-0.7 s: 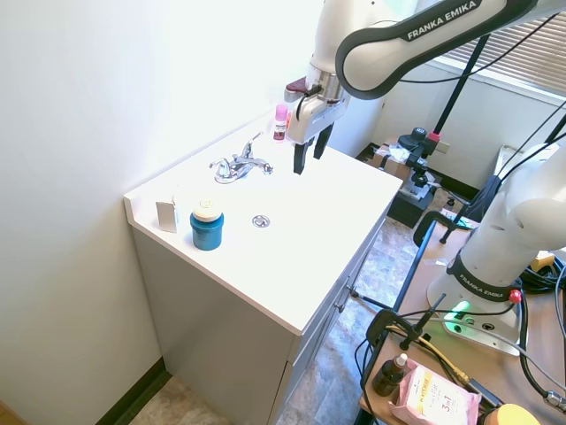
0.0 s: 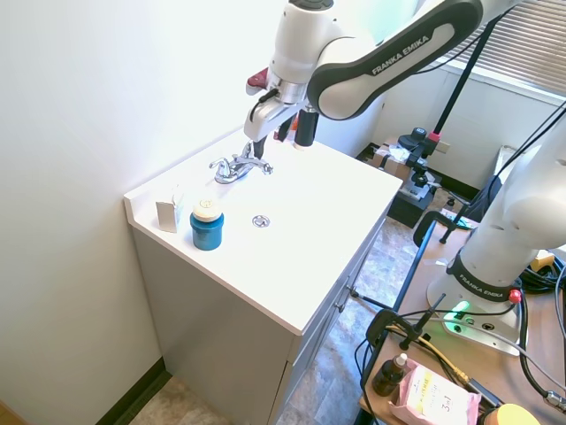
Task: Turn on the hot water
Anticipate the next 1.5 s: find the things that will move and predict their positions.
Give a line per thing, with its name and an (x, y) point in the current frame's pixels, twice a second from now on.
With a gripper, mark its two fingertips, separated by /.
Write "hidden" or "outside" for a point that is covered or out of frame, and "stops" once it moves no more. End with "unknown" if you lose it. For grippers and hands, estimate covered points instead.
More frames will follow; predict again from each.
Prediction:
robot gripper: (258, 159)/(280, 142) (229, 154)/(252, 135) (209, 162)/(231, 143) (220, 168)/(242, 149)

